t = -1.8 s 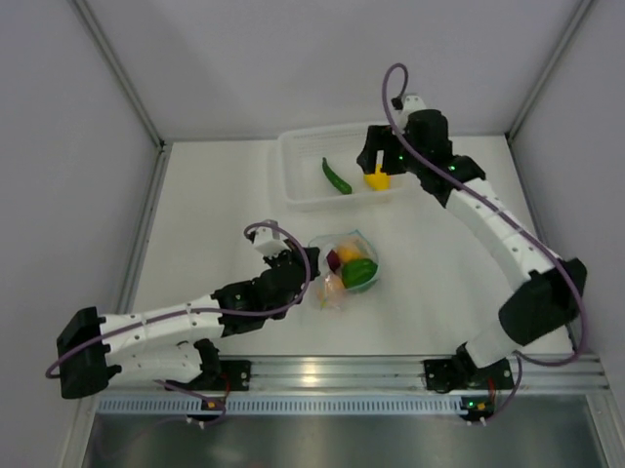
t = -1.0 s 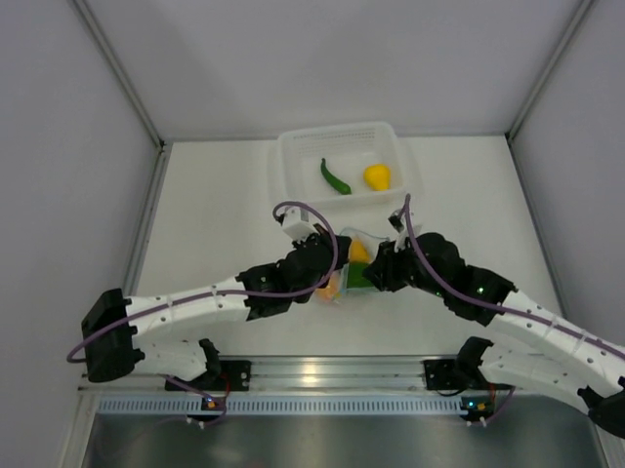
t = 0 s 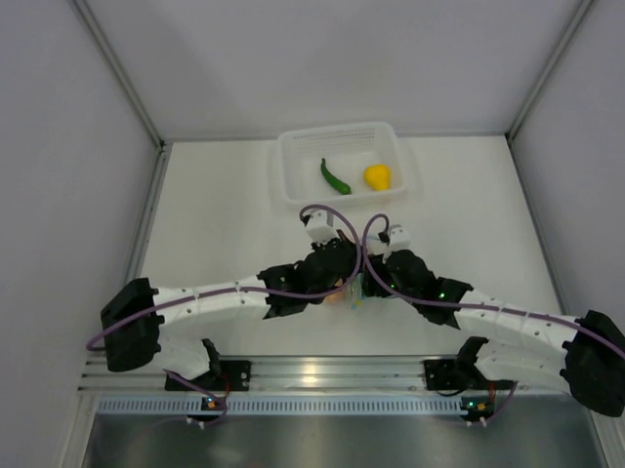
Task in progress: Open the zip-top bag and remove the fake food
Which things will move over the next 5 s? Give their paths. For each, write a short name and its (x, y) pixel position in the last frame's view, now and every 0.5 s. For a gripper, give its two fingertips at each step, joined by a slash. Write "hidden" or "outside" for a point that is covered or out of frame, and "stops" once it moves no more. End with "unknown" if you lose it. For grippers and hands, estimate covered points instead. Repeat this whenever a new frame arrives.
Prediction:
clear zip-top bag: (359, 271) (357, 273) (352, 273) (351, 271) (346, 267) (344, 269) (345, 271) (346, 273) (347, 275) (349, 274) (353, 268)
green bell pepper: (371, 283) (367, 284) (357, 281) (355, 278) (357, 270) (369, 270) (376, 205) (368, 161) (347, 158) (320, 160) (309, 166)
orange peach: (334, 291) (330, 289) (324, 284) stops
green chili pepper: (334, 178) (334, 178) (334, 178) (334, 178) (334, 178) (334, 178) (334, 178) (334, 178) (331, 180) (323, 184) (318, 186)
robot's left gripper: (364, 248)/(364, 248) (363, 250)/(363, 250) (353, 250)/(353, 250) (350, 251)/(350, 251) (347, 249)/(347, 249) (336, 251)/(336, 251) (331, 257)/(331, 257) (334, 260)/(334, 260) (336, 263)/(336, 263) (341, 257)/(341, 257) (346, 242)/(346, 242)
robot's right gripper: (360, 279)/(377, 274) (350, 287)/(368, 268) (344, 289)/(363, 269) (344, 280)/(361, 265) (345, 282)/(363, 264) (362, 280)/(381, 263) (366, 218)/(391, 206) (360, 153)/(383, 148) (342, 158)/(370, 149) (350, 147)/(383, 137) (377, 226)/(392, 220)

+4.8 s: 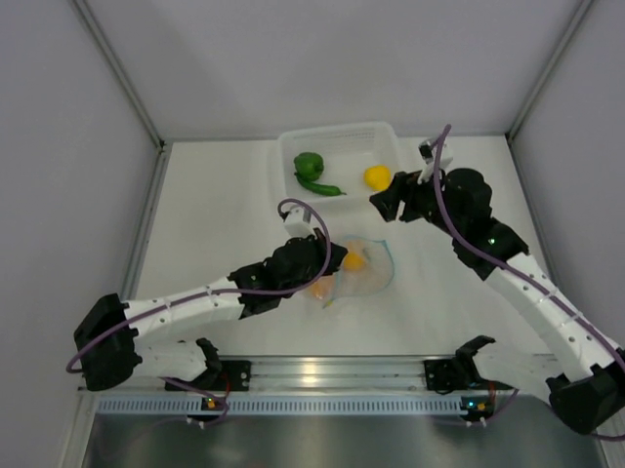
clear zip-top bag: (352, 270) (356, 263) (360, 259) (360, 261) (370, 267) (373, 263) (372, 252) (363, 240) (348, 225) (344, 229) (352, 243)
orange peach: (353, 258) (356, 254) (359, 252) (360, 252) (366, 256) (366, 253) (363, 246) (355, 236) (341, 221) (337, 223) (343, 237)
purple onion: hidden (337, 265) (340, 264) (338, 265) (347, 277) (352, 276) (353, 266) (349, 258) (338, 244) (334, 245) (336, 265)
orange peach: (319, 287) (329, 285) (335, 284) (338, 285) (359, 296) (369, 293) (368, 280) (364, 265) (354, 248) (352, 249) (359, 268)
robot's left gripper: (345, 249)/(345, 249) (354, 235)/(354, 235) (361, 233)/(361, 233) (357, 231)/(357, 231) (357, 241)/(357, 241) (354, 247)/(354, 247) (354, 247)/(354, 247) (350, 240)/(350, 240) (336, 234)/(336, 234) (328, 238)/(328, 238) (327, 237)/(327, 237)
robot's right gripper: (371, 198)/(392, 192) (377, 239)/(388, 235) (364, 258)/(376, 256) (345, 264)/(362, 262) (368, 258)/(387, 255) (359, 258)/(382, 252) (354, 238)/(378, 236) (338, 226)/(362, 225) (316, 213)/(340, 210) (311, 220)/(333, 217) (327, 234)/(351, 228)

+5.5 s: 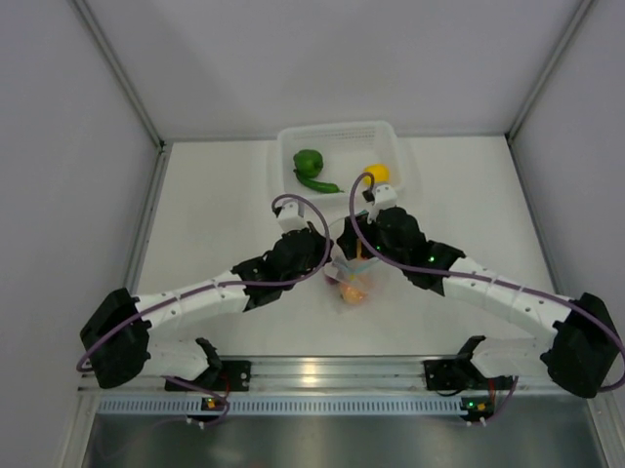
clear zip-top bag: (355, 263) (355, 264) (351, 264) (347, 264) (348, 265) (350, 262) (361, 266) (377, 273) (386, 273) stops
orange peach: (358, 248) (369, 219) (368, 178) (348, 167) (334, 176) (328, 178) stops
purple onion: (335, 275) (339, 272) (339, 272) (336, 273) (334, 273) (326, 264) (333, 269) (356, 279) (374, 271) (381, 278) (381, 287)
orange peach: (353, 290) (357, 290) (355, 292) (351, 295) (349, 298) (336, 288) (342, 293) (370, 301) (385, 300) stops
robot's left gripper: (330, 241)/(330, 241) (332, 249)/(332, 249) (320, 258)/(320, 258) (319, 255)/(319, 255) (321, 256)/(321, 256) (333, 237)/(333, 237) (364, 235)/(364, 235) (373, 245)/(373, 245) (370, 251)/(370, 251) (362, 258)/(362, 258) (362, 261)/(362, 261)
robot's right gripper: (340, 240)/(366, 231) (348, 230)/(372, 221) (360, 157)/(387, 156) (339, 157)/(368, 152) (344, 152)/(372, 147) (365, 208)/(378, 203) (371, 251)/(380, 249) (420, 244)/(432, 245) (420, 234)/(431, 233) (381, 255)/(390, 253) (378, 260)/(387, 259)

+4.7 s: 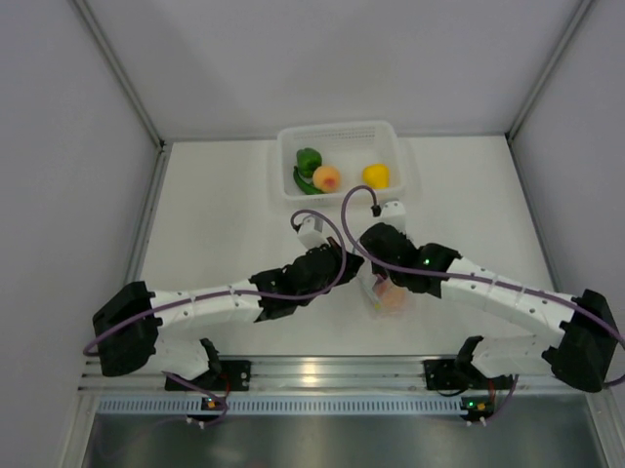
clear zip-top bag: (387, 273) (385, 279) (377, 288) (375, 290) (375, 291) (374, 293) (373, 294) (373, 294) (373, 293) (372, 288) (370, 287)
purple onion: (382, 284) (376, 290) (358, 296) (357, 295) (360, 294) (361, 295) hidden hidden (369, 247) (383, 185) (374, 163)
orange peach: (392, 296) (385, 306) (370, 321) (367, 321) (370, 321) (372, 322) (369, 325) (370, 323) (374, 320) stops
robot's left gripper: (361, 259)/(361, 259) (362, 261)/(362, 261) (360, 260)/(360, 260) (357, 261)/(357, 261) (349, 261)/(349, 261) (348, 262)/(348, 262) (348, 261)/(348, 261) (350, 263)/(350, 263) (348, 262)/(348, 262) (343, 264)/(343, 264) (342, 264)/(342, 264)
robot's right gripper: (376, 256)/(386, 255) (376, 261)/(386, 260) (364, 277)/(378, 275) (354, 283)/(374, 281) (347, 284)/(373, 282) (348, 290)/(368, 289) (352, 291)/(374, 287) (354, 276)/(377, 270) (359, 250)/(384, 243) (383, 165)/(409, 163) (359, 155)/(380, 151)

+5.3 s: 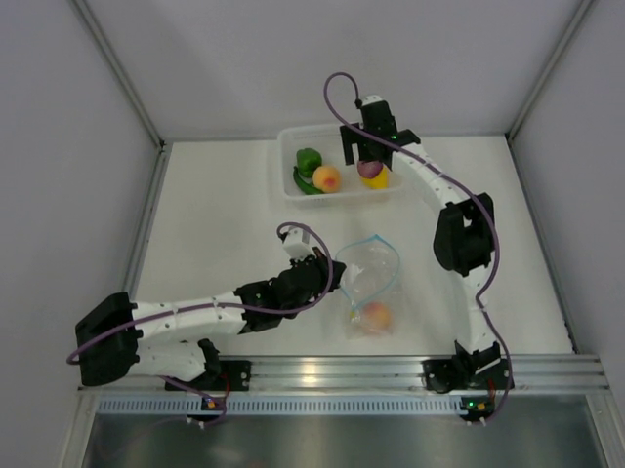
clear zip-top bag: (370, 287) (369, 287) (372, 282) (372, 278) (374, 280) (370, 284) (362, 280) (367, 276) (410, 272) (405, 287) (390, 290)
purple onion: (369, 167) (356, 181) (351, 186) stops
orange peach: (375, 317) (375, 317) (374, 311) (370, 305) (367, 302) (356, 303) (342, 294) (343, 287) (378, 273) (379, 298) (365, 298)
robot's left gripper: (343, 265)/(343, 265) (342, 266)/(342, 266) (345, 262)/(345, 262) (358, 253)/(358, 253) (360, 255)/(360, 255) (364, 256)/(364, 256) (366, 251)/(366, 251) (367, 251)/(367, 251) (427, 244)/(427, 244) (409, 263)/(409, 263) (397, 262)/(397, 262)
robot's right gripper: (349, 159)/(380, 152) (354, 143)/(387, 137) (379, 193)/(397, 189) (375, 258)/(383, 255) (372, 275)/(382, 273) (363, 294)/(377, 291) (346, 297)/(361, 293) (349, 284)/(366, 283) (395, 265)/(417, 269) (396, 291)/(419, 289) (377, 293)/(396, 291)

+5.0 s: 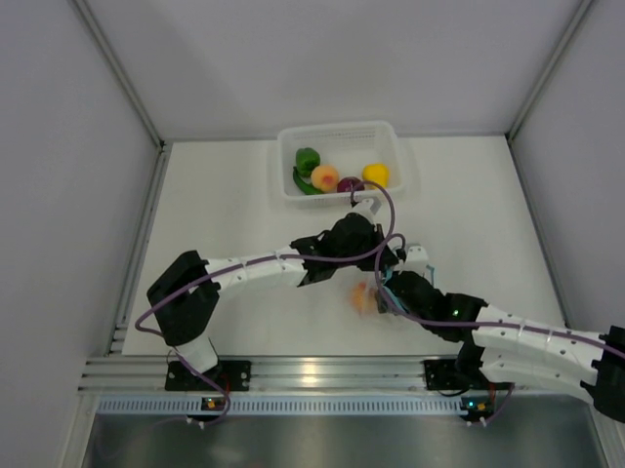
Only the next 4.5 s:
clear zip-top bag: (389, 290) (375, 288) (362, 280) (356, 277) (362, 274) (386, 290) (384, 295) (375, 301) (373, 306) (373, 309)
orange peach: (364, 297) (352, 291) (339, 283) (335, 279) (343, 283) (380, 306) (375, 312) (369, 318) (372, 327) (374, 331)
robot's left gripper: (396, 262)/(396, 262) (387, 261)/(387, 261) (370, 253)/(370, 253) (361, 248)/(361, 248) (368, 237)/(368, 237) (373, 272)/(373, 272) (366, 277)/(366, 277) (358, 280)/(358, 280) (355, 279)/(355, 279) (346, 281)/(346, 281)
robot's right gripper: (376, 293)/(394, 291) (356, 294)/(373, 290) (340, 286)/(359, 280) (335, 284)/(355, 276) (355, 281)/(376, 270) (400, 263)/(414, 260) (376, 280)/(389, 276) (364, 308)/(377, 301) (357, 321)/(376, 311) (356, 326)/(378, 316)

